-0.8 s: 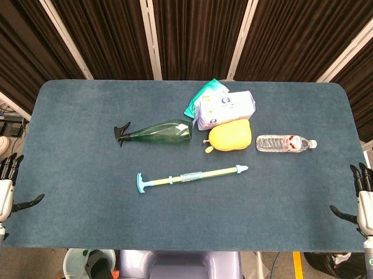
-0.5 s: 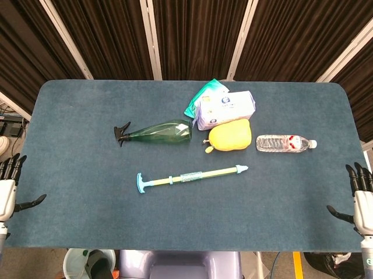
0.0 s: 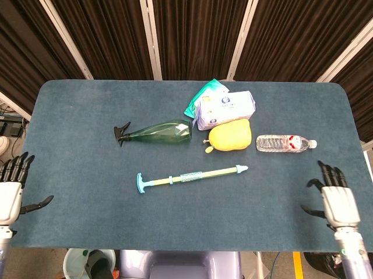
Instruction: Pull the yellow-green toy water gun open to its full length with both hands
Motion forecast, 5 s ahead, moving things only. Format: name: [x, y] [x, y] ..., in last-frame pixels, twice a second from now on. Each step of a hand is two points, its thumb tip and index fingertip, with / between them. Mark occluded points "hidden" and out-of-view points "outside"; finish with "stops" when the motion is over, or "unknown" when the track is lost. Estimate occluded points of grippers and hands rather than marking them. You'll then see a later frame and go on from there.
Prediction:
left robot hand: [53, 196]/[34, 156] [57, 197]/[41, 157] [60, 196]/[45, 156] [60, 196]/[44, 156] [60, 196]/[45, 157] [59, 195]/[43, 156] [59, 195]/[44, 155] [61, 196]/[46, 156] [90, 191]/[82, 166] [131, 186]/[129, 168] [152, 189]/[149, 173]
right robot hand: [301, 206]/[308, 185] [271, 195]/[274, 180] [255, 187]/[257, 176] [241, 182]/[242, 170] [231, 178]/[232, 167] [226, 176]/[226, 166] [224, 174]/[225, 166] [226, 175]/[227, 167] [229, 178]/[230, 170] [230, 180]/[231, 171] [232, 180]/[233, 170]

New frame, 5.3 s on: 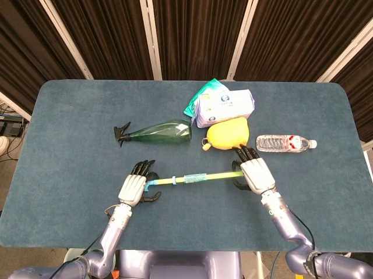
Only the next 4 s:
yellow-green toy water gun: [196, 178] [199, 176] [201, 174] [204, 174] [206, 173] [208, 170] [213, 168] [222, 166] [224, 170]
left robot hand: [160, 192]/[158, 177] [153, 186]/[152, 179] [147, 184]/[146, 178] [140, 189]/[139, 182] [130, 192]/[129, 186] [127, 190]/[129, 181] [127, 192]/[128, 171] [127, 197]/[123, 163] [119, 197]/[111, 158]
right robot hand: [233, 179]/[234, 170] [240, 175]/[241, 166] [251, 172]/[252, 163] [264, 168]/[266, 158] [276, 164]/[278, 154] [280, 163]/[283, 153] [285, 168]/[288, 159] [293, 177]/[297, 167] [289, 194]/[292, 161]

